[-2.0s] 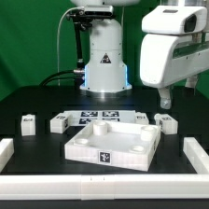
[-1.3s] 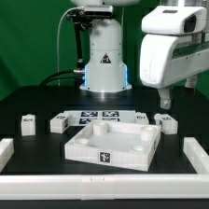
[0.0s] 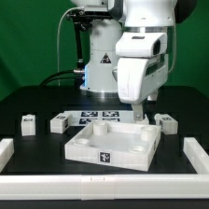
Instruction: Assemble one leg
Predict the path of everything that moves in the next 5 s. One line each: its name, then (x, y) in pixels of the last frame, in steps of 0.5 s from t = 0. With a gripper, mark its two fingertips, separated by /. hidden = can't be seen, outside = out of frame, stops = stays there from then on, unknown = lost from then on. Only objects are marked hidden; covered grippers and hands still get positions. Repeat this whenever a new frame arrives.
white square tabletop: (114, 144) (114, 144) (113, 145) (112, 148) (112, 149) (111, 148) (110, 145) (110, 145) (110, 145) (110, 147) (110, 148)
gripper: (141, 118)/(151, 109) (116, 131)/(122, 120) (114, 134)/(120, 123) (118, 129)/(120, 126) (119, 127)/(119, 127) (120, 128)/(122, 126) (119, 132)/(125, 123) (122, 129)/(131, 120) (118, 140)/(128, 130) (117, 137)/(121, 133) (119, 136)/(120, 135)

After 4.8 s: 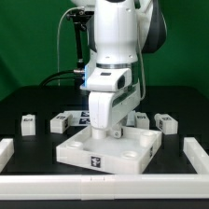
white square tabletop: (110, 148) (110, 148) (123, 152) (131, 155) (147, 158) (150, 159) stops
gripper: (119, 136)/(120, 135) (119, 136)/(120, 135) (119, 139)/(119, 138) (123, 141)/(123, 139) (136, 144)/(136, 143) (136, 147)/(135, 141) (137, 151)/(134, 137) (137, 151)/(134, 137) (136, 131)/(138, 120) (131, 131)/(145, 122) (133, 126)/(160, 121)

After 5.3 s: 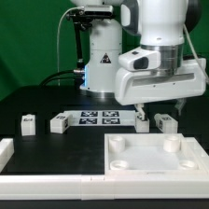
white table leg with tags: (167, 123) (167, 123) (167, 123) (167, 123) (167, 123) (169, 123) (169, 120) (170, 104) (169, 103) (170, 103) (174, 104)
gripper: (147, 120)/(173, 116) (152, 117)/(177, 112) (154, 116)/(178, 111) (157, 120)/(181, 114) (155, 126)/(179, 120) (161, 125)/(174, 122) (163, 125)/(173, 122) (165, 105)/(176, 102) (165, 110)/(176, 108) (165, 96)/(178, 94) (167, 102)/(179, 100)

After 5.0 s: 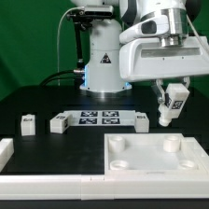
white table leg with tags: (174, 104) (182, 111) (190, 119) (198, 126) (192, 130) (193, 138) (193, 140) (190, 142) stops
gripper: (167, 102)/(179, 100) (169, 107)/(180, 106) (207, 126)/outside (193, 124)/(205, 122) (181, 131)/(194, 130) (186, 134)/(199, 133) (186, 138)/(199, 136) (182, 140)/(194, 139) (174, 142)/(201, 138) (174, 142)/(201, 138) (178, 137)/(207, 131)

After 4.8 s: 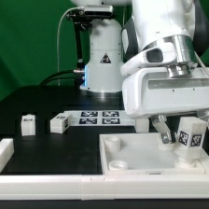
white square tabletop: (146, 159) (146, 159) (146, 159) (148, 157) (150, 156) (150, 157) (150, 159) stops
gripper: (175, 142)/(203, 138) (182, 131)/outside (177, 136)/(207, 126) (185, 133)/(199, 129) (181, 133)/(199, 131) (178, 131)/(196, 133) (187, 129)/(199, 134) (177, 129)/outside (178, 133)/outside (174, 138)/(203, 133) (180, 137)/(197, 134)

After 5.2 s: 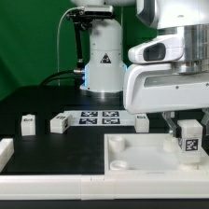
gripper: (180, 136)/(198, 135) (179, 135)/(196, 138) (185, 134)/(195, 138) (177, 132)/(206, 139) (169, 135)/outside (173, 137)/(205, 135) (180, 136)/(198, 135) (180, 135)/(198, 137) (186, 134)/(196, 138) (182, 133)/(202, 140) (172, 134)/outside

